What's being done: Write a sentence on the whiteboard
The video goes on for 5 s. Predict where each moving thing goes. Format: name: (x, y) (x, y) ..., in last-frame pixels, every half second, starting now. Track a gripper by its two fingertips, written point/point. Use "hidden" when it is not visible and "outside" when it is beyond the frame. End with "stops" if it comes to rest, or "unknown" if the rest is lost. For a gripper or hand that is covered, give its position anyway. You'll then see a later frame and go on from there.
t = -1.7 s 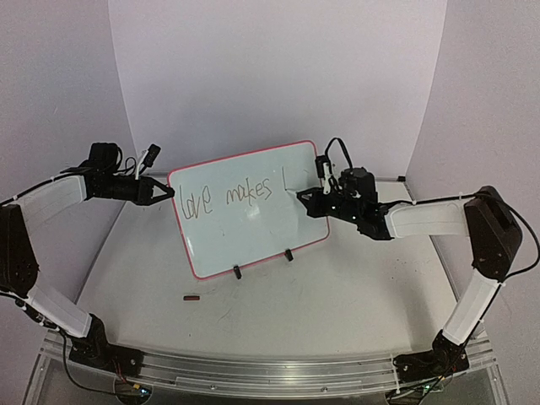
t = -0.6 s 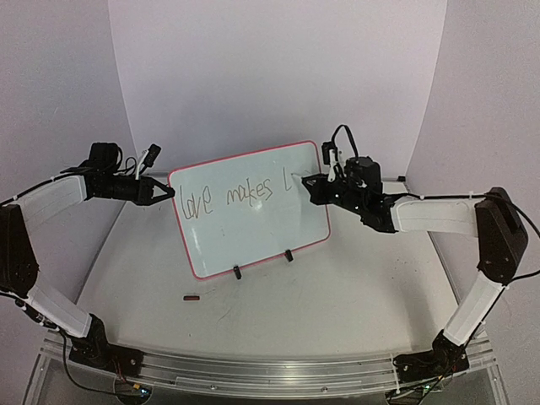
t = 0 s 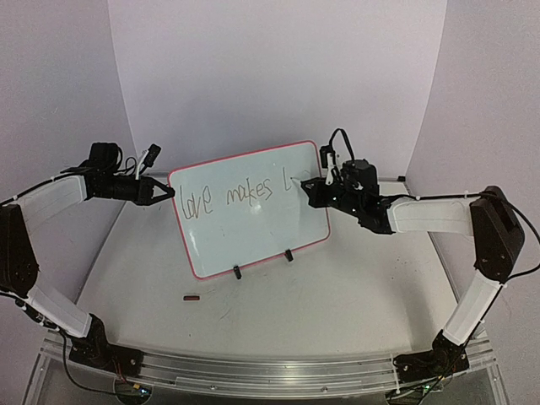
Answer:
white marker pen: (303, 184) (303, 180) (303, 176) (302, 180) (302, 181) (306, 177) (308, 172) (306, 171) (305, 180) (306, 193) (306, 189)
right gripper: (301, 181)/(300, 186) (301, 178)/(300, 182) (301, 174)/(300, 178) (301, 177)/(300, 182) (300, 178)/(300, 183) (304, 174)/(303, 178) (306, 169)/(306, 173) (304, 168)/(303, 173) (303, 177)/(302, 182) (304, 191)/(303, 195) (305, 186)/(304, 191)

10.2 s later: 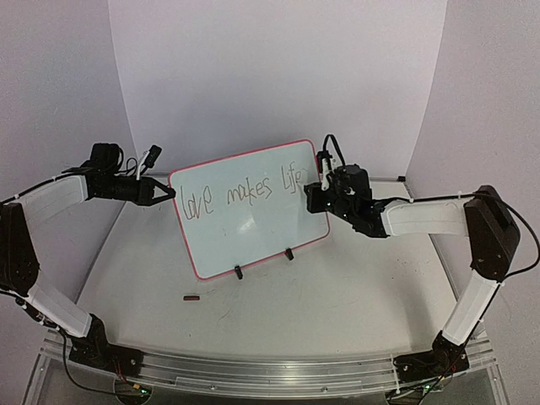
white marker pen: (305, 188) (310, 188) (315, 188) (310, 185) (258, 228) (222, 251) (216, 248) (215, 247) (217, 252) stops
right gripper: (305, 186)/(304, 190) (310, 186)/(309, 190) (315, 186)/(314, 190) (308, 182)/(307, 186) (255, 226)/(255, 231) (219, 249)/(219, 253) (213, 245)/(213, 250) (213, 245)/(213, 249) (215, 250)/(215, 254) (217, 255)/(217, 259) (217, 254)/(217, 258)

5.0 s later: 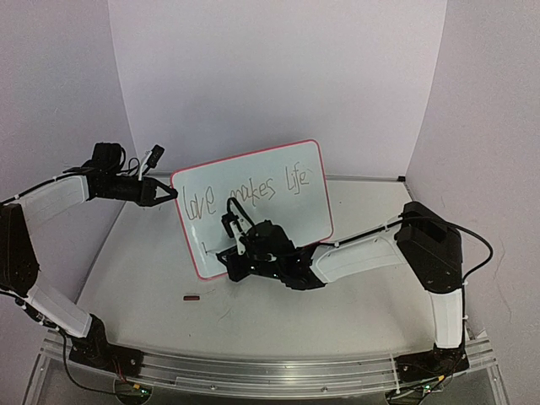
white marker pen: (219, 256) (218, 253) (222, 250) (223, 247) (225, 244) (225, 247) (225, 248) (229, 258) (228, 249) (223, 241) (225, 245)
right gripper: (217, 254)/(217, 258) (216, 250)/(216, 255) (219, 248)/(219, 252) (221, 245)/(221, 249) (223, 242)/(222, 246) (223, 244)/(223, 249) (223, 246)/(223, 250) (227, 255)/(227, 259) (225, 246)/(225, 251) (221, 239)/(221, 243) (223, 242)/(223, 247)

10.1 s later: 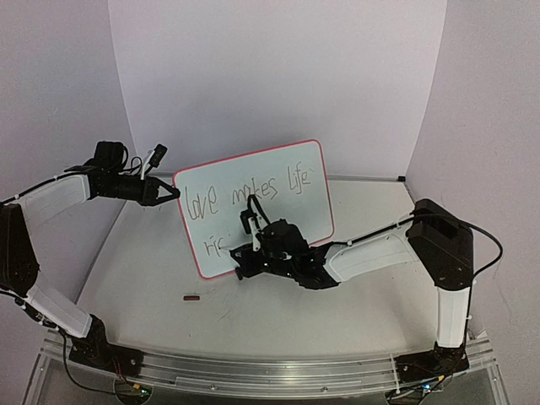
white marker pen: (232, 252) (236, 252) (242, 243) (236, 232) (237, 235) (240, 248) (241, 253) (240, 251) (239, 247) (239, 244) (242, 243)
right gripper: (230, 250)/(229, 254) (234, 250)/(234, 254) (241, 241)/(240, 245) (235, 230)/(234, 234) (235, 233)/(235, 237) (238, 245)/(237, 249) (240, 250)/(240, 254) (239, 248)/(238, 252) (238, 244)/(237, 248) (237, 241)/(237, 245) (240, 240)/(240, 245)

